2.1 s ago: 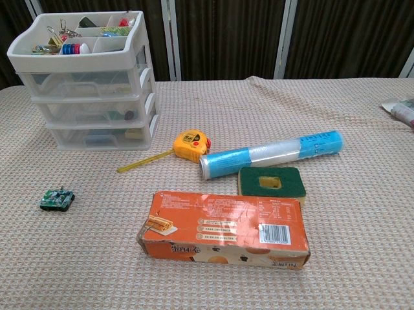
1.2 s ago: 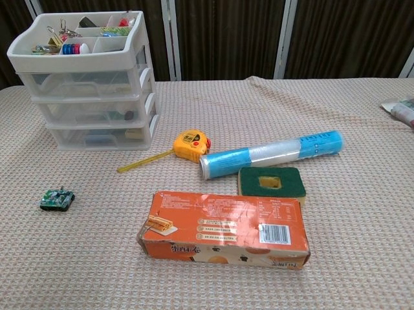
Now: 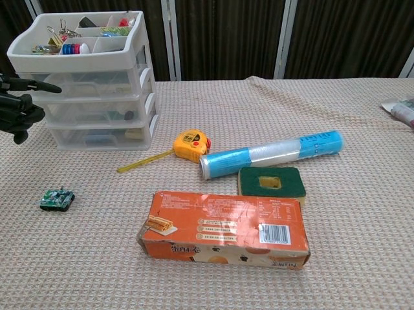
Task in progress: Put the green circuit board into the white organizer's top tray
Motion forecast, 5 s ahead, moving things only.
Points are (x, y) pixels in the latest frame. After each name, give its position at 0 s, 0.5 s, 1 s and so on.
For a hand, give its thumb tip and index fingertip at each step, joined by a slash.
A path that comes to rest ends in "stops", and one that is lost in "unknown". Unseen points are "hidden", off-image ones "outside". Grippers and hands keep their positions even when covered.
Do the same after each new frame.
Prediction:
left robot hand: (30, 98)/(61, 90) (56, 101)/(83, 97) (67, 100)/(94, 97) (71, 96)/(98, 93) (75, 98)/(100, 93) (80, 102)/(105, 96) (75, 107)/(103, 102) (56, 103)/(89, 101) (35, 85)/(73, 80) (22, 67)/(62, 58) (13, 66)/(49, 74)

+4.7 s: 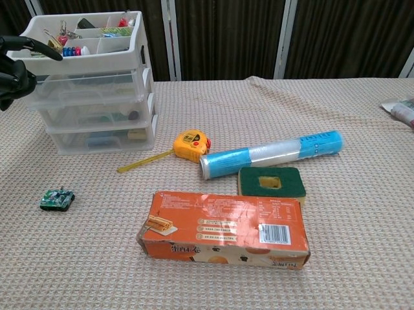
translucent plastic drawer: (85, 86) (85, 86) (85, 89) (85, 92) (82, 98) (76, 106) stops
left robot hand: (21, 64)/(61, 59) (8, 68)/(41, 83) (9, 71)/(44, 87) (11, 74)/(47, 90) (9, 79)/(46, 97) (3, 86)/(42, 106) (6, 87)/(47, 108) (2, 121)/(31, 105) (1, 164)/(17, 143) (8, 197)/(20, 178) (21, 208)/(38, 187)

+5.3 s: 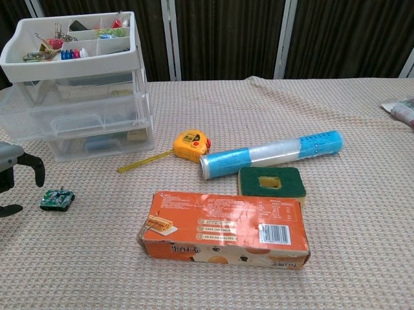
green circuit board: (58, 200) (58, 200) (58, 200) (60, 203) (63, 192) (72, 154) (77, 83) (72, 77) (83, 105) stops
left robot hand: (22, 208)/(40, 186) (32, 210)/(52, 186) (41, 210)/(59, 187) (50, 210)/(60, 192) (53, 200)/(63, 183) (60, 164)/(72, 141) (67, 95)/(75, 71) (63, 87)/(70, 67) (57, 92)/(71, 68) (31, 23)/(82, 50) (18, 59)/(47, 68)

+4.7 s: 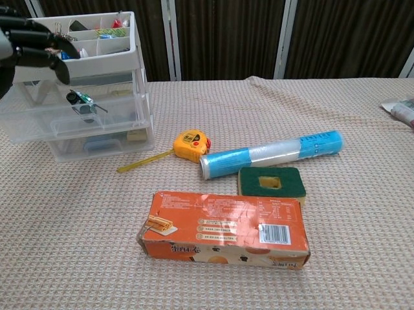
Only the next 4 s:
green circuit board: (83, 105) (83, 105) (85, 107) (82, 106) (82, 101) (85, 92) (88, 84) stops
translucent plastic drawer: (75, 107) (75, 107) (77, 110) (74, 108) (74, 104) (77, 95) (79, 88) stops
left robot hand: (23, 26)/(69, 42) (16, 79)/(36, 84) (19, 97)/(58, 109) (32, 107)/(76, 118) (27, 100)/(67, 109) (18, 90)/(56, 98) (9, 81)/(45, 88) (2, 72)/(37, 76) (0, 65)/(36, 66)

